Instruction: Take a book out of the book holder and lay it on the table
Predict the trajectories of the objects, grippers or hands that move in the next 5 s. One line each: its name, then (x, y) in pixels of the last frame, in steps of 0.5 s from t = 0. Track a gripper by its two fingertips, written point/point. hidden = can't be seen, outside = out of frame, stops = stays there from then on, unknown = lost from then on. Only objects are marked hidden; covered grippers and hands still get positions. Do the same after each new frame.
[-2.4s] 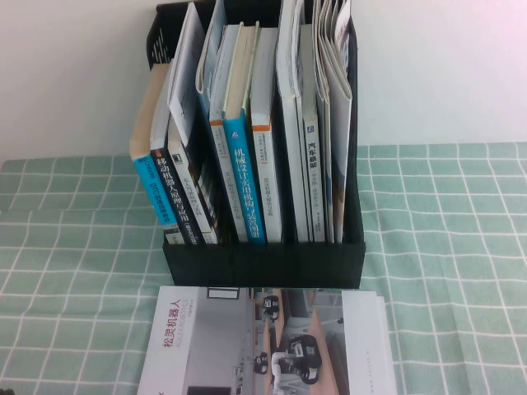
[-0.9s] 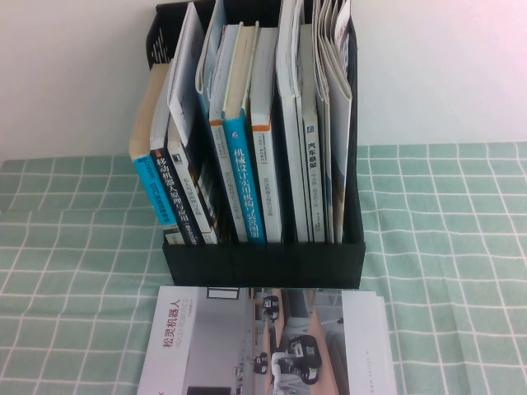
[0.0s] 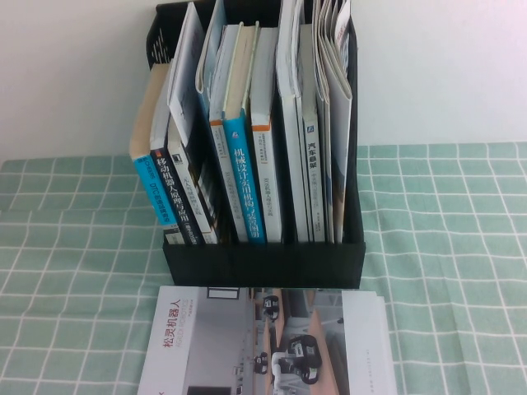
thin white brochure with tan stripe: (338, 120) (339, 120) (340, 121) (342, 121) (343, 121) (344, 121) (345, 122) (346, 123) (346, 123) (347, 124) (369, 114)
robot's left gripper: outside outside (250, 159)/(250, 159) (359, 110)/(359, 110) (362, 108)/(362, 108) (362, 112)/(362, 112) (362, 113)/(362, 113) (362, 124)/(362, 124) (362, 125)/(363, 125) (362, 120)/(362, 120) (362, 119)/(362, 119)
robot's right gripper: outside outside outside outside outside outside outside (410, 231)/(439, 203) (355, 191)/(386, 162) (338, 175)/(360, 156) (342, 166)/(344, 165)

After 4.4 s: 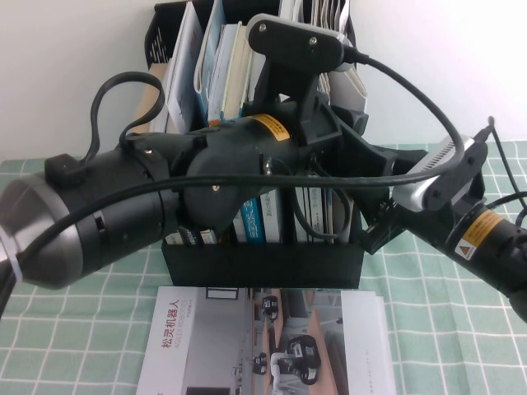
thin white brochure with tan stripe: (347, 123) (363, 118) (410, 91) (456, 65) (471, 29) (397, 38) (212, 193) (202, 225) (221, 251) (240, 295) (267, 285)
robot's left gripper: (362, 121)/(362, 121) (362, 119)/(362, 119) (360, 124)/(360, 124) (325, 123)/(325, 123) (124, 139)/(124, 139) outside outside outside outside outside outside
robot's right gripper: (340, 173)/(362, 153) (342, 168)/(345, 165) (358, 149)/(359, 148) (427, 45)/(429, 44) outside outside (253, 185)/(253, 182) (218, 213)/(218, 211) (225, 198)/(225, 197) (243, 274)/(243, 272) (267, 269)/(267, 267)

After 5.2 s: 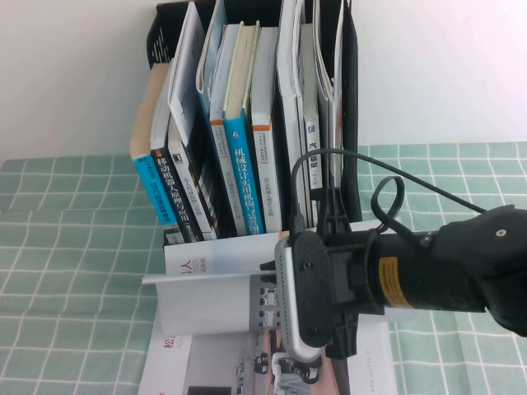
thin white brochure with tan stripe: (276, 282) (237, 272) (217, 291) (229, 325) (239, 320) (247, 314) (255, 312) (261, 323) (264, 356) stops
robot's right gripper: (267, 272)/(266, 271) (231, 272)/(231, 271) (222, 272)/(222, 270) (240, 290)/(240, 288) (258, 301)/(257, 299) (240, 335)/(239, 334) (235, 342)/(235, 341) outside/(216, 352) outside/(203, 377) (499, 244)/(499, 244) outside

